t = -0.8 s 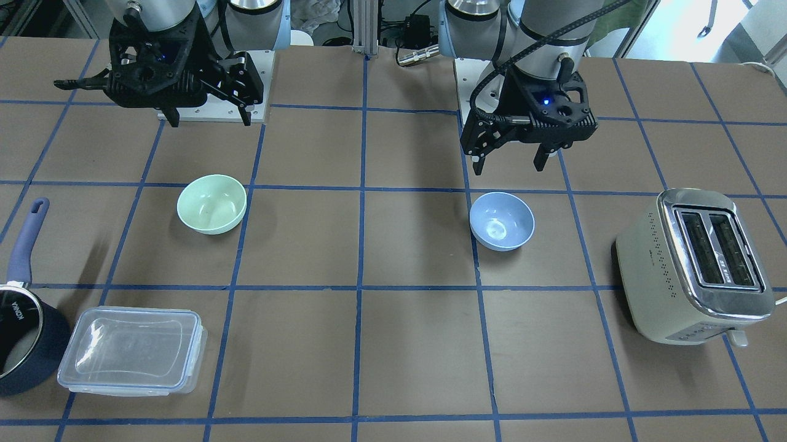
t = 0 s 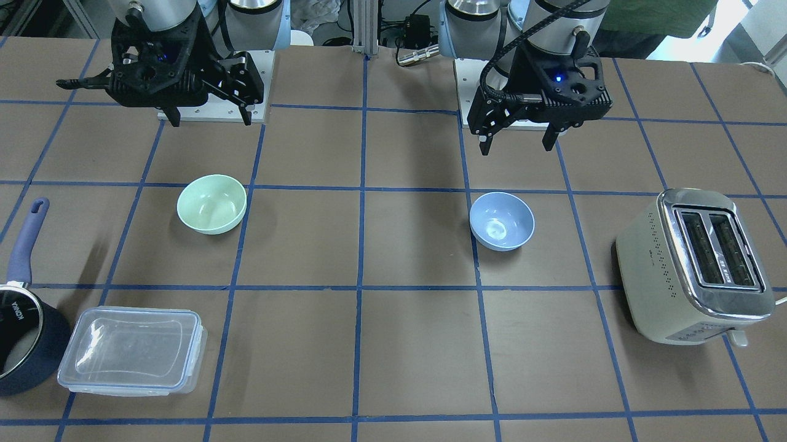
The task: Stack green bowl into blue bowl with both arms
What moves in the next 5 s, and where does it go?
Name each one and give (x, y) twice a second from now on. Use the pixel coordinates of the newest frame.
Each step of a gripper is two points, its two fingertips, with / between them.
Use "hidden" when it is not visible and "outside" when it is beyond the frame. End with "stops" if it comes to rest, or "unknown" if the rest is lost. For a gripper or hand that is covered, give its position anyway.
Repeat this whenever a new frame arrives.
green bowl: (211, 204) (211, 204) (211, 204) (211, 204) (211, 204) (211, 204) (211, 204) (211, 204) (214, 208) (220, 219) (254, 228)
blue bowl: (502, 221) (502, 221) (502, 221) (502, 221) (495, 223) (485, 226) (433, 237) (378, 248) (347, 256) stops
robot's left gripper: (545, 150)/(488, 153) (519, 180)/(469, 184) (496, 213)/(454, 217) (490, 218)/(451, 222) (479, 224)/(456, 227) (455, 234)/(453, 234) (376, 249)/(374, 249) (332, 262)/(330, 263) (368, 261)/(333, 263) (441, 234)/(387, 231) (522, 188)/(466, 184)
robot's right gripper: (246, 120)/(181, 122) (246, 121)/(181, 123) (247, 122)/(182, 123) (247, 122)/(182, 123) (203, 141)/(139, 141) (132, 167)/(72, 166) (167, 190)/(117, 189) (201, 207)/(158, 206) (196, 212)/(176, 212) (188, 217)/(186, 217) (219, 229)/(217, 229)

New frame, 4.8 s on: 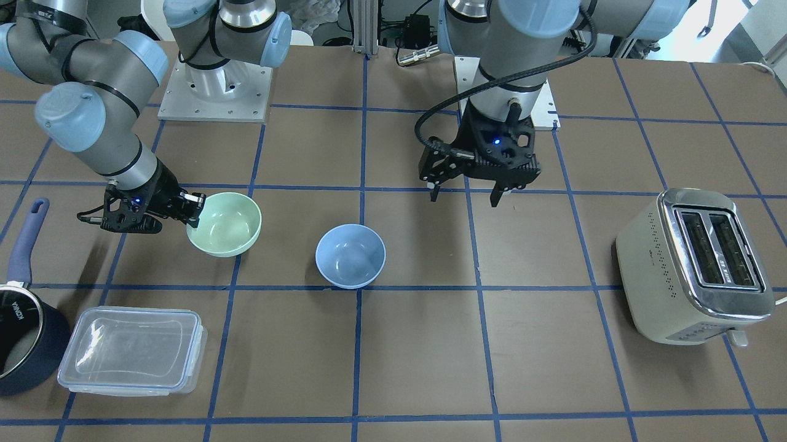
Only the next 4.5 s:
green bowl: (224, 225) (292, 233) (341, 241) (348, 249) stops
robot's left gripper: (490, 207)/(435, 202) (541, 173)/(485, 170) (555, 163)/(499, 162) (557, 159)/(500, 158) (557, 156)/(500, 155) (557, 155)/(500, 153) (558, 154)/(501, 153) (557, 153)/(499, 151) (578, 143)/(518, 144) (595, 142)/(534, 144)
robot's right gripper: (198, 224)/(195, 224) (262, 233)/(259, 233) (315, 237)/(312, 237) (320, 246)/(316, 245) (330, 248)/(292, 247) (306, 213)/(247, 209) (280, 165)/(215, 164) (226, 136)/(161, 134) (220, 135)/(154, 136) (214, 141)/(146, 144)

